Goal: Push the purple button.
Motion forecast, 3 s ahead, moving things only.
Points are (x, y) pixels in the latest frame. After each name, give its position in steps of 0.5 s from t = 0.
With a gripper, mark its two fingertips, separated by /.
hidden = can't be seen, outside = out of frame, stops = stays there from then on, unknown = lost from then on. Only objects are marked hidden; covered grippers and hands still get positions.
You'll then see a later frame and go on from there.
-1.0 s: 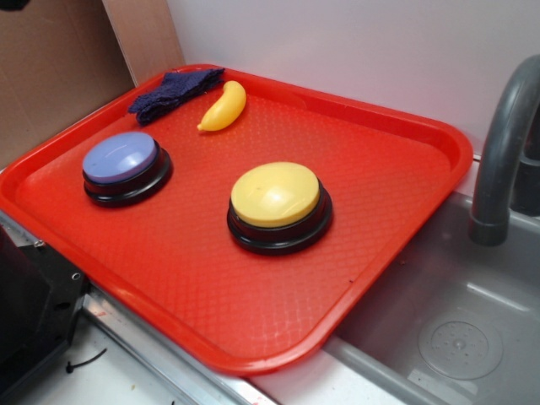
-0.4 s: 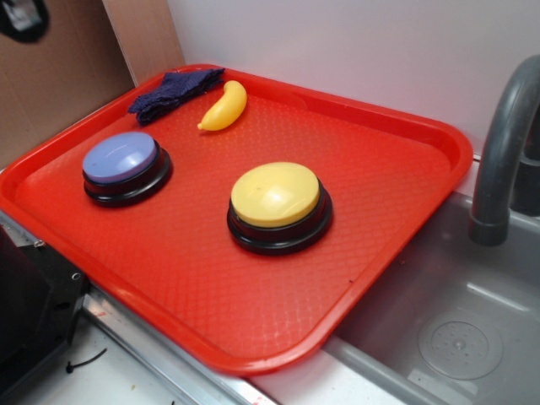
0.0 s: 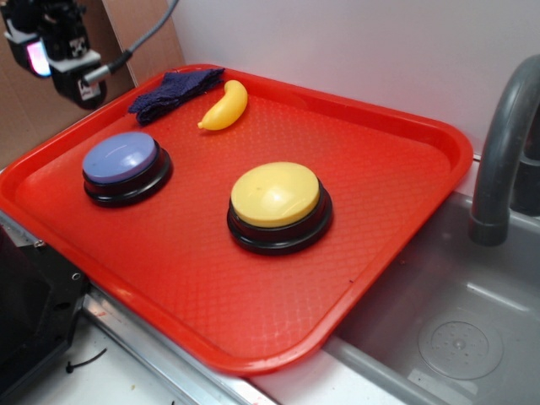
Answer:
robot's right gripper: (43, 73)/(84, 95) (68, 114)/(102, 138) (108, 137)/(137, 163) (107, 135)/(136, 162) (91, 107)/(123, 132) (82, 84)/(115, 110) (68, 70)/(104, 95)

